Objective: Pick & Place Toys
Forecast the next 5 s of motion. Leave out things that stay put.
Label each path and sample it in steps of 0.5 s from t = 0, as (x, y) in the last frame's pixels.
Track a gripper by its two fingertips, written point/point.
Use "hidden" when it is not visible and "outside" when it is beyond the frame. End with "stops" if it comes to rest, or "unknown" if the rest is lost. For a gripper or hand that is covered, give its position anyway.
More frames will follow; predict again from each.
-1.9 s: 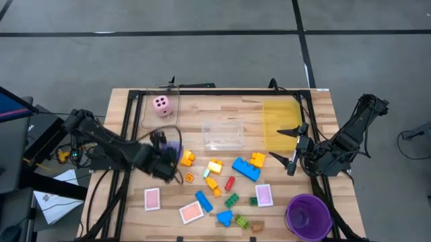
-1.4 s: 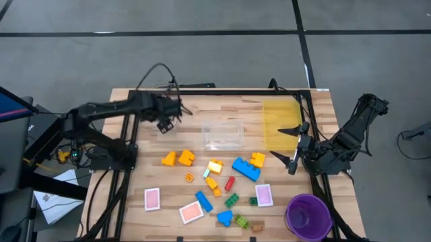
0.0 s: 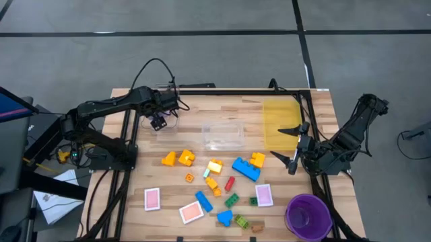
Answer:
robot's left gripper: (146, 102)/(155, 118) (148, 104)/(158, 119) (145, 103)/(158, 115) (147, 100)/(161, 111) (154, 112)/(166, 123) (168, 137)/(173, 151) (174, 139)/(178, 154) (188, 144)/(188, 161) (198, 156)/(195, 177) (193, 167)/(189, 185) (190, 169)/(187, 184)

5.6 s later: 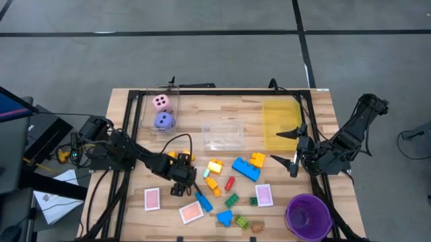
small orange square brick: (189, 177) (190, 177) (198, 178) (219, 178) (228, 166) (232, 169) (233, 172) (241, 179) (244, 179) stops
robot's left gripper: (190, 170)/(187, 184) (190, 174)/(189, 182) (196, 176)/(196, 181) (220, 177)/(220, 183) (230, 165)/(229, 171) (234, 169)/(231, 175) (234, 171)/(231, 177) (244, 179)/(240, 185) (246, 178)/(242, 183) stops
robot's right gripper: (271, 155)/(276, 134) (271, 155)/(276, 134) (270, 156)/(276, 135) (259, 174)/(261, 152) (243, 183)/(245, 162) (241, 186)/(239, 164) (241, 188)/(238, 167) (241, 190)/(236, 169) (242, 191)/(237, 171) (240, 184)/(238, 171) (240, 180)/(239, 173)

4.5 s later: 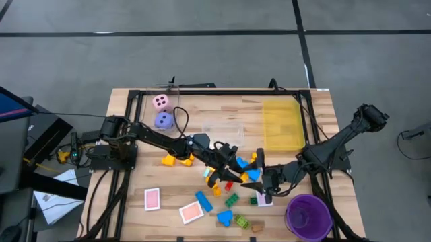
small orange square brick: (244, 177) (244, 176) (250, 172) (262, 151) (267, 138) (270, 127) (271, 116) (269, 112) stops
robot's left gripper: (246, 177)/(243, 182) (246, 175)/(243, 181) (248, 172)/(242, 182) (234, 196)/(226, 204) (212, 188)/(212, 189) (203, 173)/(203, 173) stops
robot's right gripper: (240, 184)/(238, 171) (240, 180)/(239, 173) (247, 175)/(247, 170) (260, 154)/(262, 149) (271, 124)/(275, 121) (279, 117)/(283, 116) (274, 108)/(278, 107) (268, 108)/(272, 106) stops

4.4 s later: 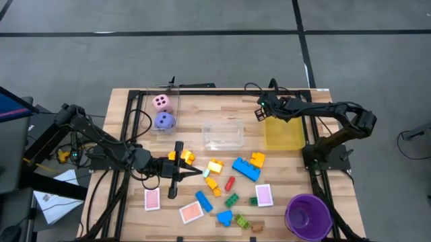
robot's left gripper: (203, 173)/(203, 173) (203, 173)/(203, 173) (203, 173)/(203, 173) (203, 173)/(203, 173) (203, 173)/(203, 173) (203, 173)/(203, 173) (203, 173)/(203, 173) (202, 183)/(198, 199) (207, 204)/(200, 228) (192, 200)/(193, 221) (189, 204)/(192, 223)
robot's right gripper: (268, 108)/(272, 106) (268, 107)/(271, 105) (267, 106)/(273, 103) (266, 105)/(273, 102) (261, 128)/(265, 121) (265, 151)/(265, 142) (267, 153)/(267, 144) (267, 153)/(267, 144) (269, 152)/(269, 143) stops

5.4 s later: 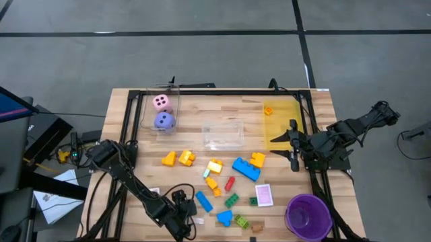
pink card deck: (193, 220) (194, 218) (198, 214) (202, 207) (213, 181) (215, 143) (219, 136) (222, 128) (224, 123) stops
robot's left gripper: (188, 205)/(190, 224) (188, 207)/(188, 221) (189, 211)/(189, 216) (193, 207)/(193, 210) (206, 179)/(206, 182) (206, 145)/(207, 148) (220, 127)/(220, 129) (216, 127)/(216, 129) (212, 128)/(212, 131) (209, 129)/(209, 131) (206, 129)/(207, 132)

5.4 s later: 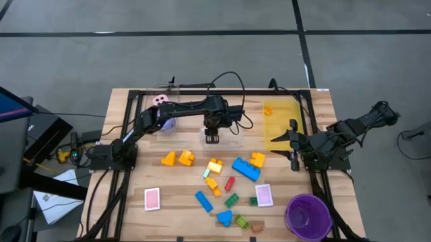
robot's left gripper: (208, 126)/(208, 132) (210, 125)/(211, 131) (219, 125)/(220, 127) (224, 127)/(224, 129) (223, 124)/(224, 126) (223, 126)/(223, 128) (223, 124)/(224, 126) (223, 119)/(225, 127) (224, 118)/(226, 124) (223, 137)/(223, 137) (212, 154)/(212, 154)

